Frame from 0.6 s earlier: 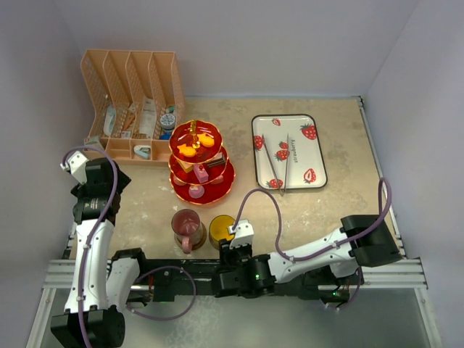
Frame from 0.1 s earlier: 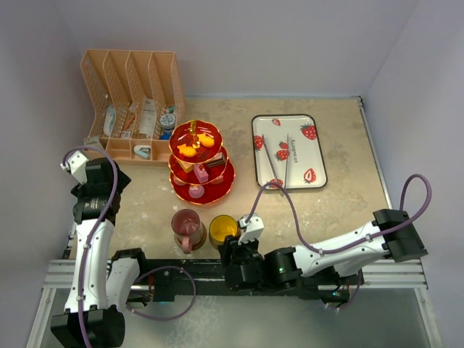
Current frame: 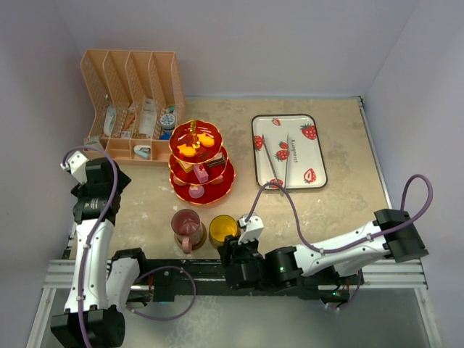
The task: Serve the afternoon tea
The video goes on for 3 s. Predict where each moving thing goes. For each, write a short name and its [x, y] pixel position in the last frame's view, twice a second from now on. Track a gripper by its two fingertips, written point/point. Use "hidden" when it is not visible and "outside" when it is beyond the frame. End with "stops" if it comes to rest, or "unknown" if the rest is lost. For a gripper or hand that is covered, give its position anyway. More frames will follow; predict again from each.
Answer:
robot's left gripper: [101, 196]/[119, 178] [101, 196]/[119, 178] [101, 196]/[119, 178] [101, 196]/[119, 178] [104, 195]/[121, 177] [102, 188]/[121, 171] [55, 141]/[80, 120]
robot's right gripper: [219, 246]/[233, 242] [219, 250]/[232, 247] [216, 251]/[229, 248] [215, 250]/[228, 246] [238, 203]/[253, 201] [283, 157]/[301, 163] [322, 103]/[351, 106]

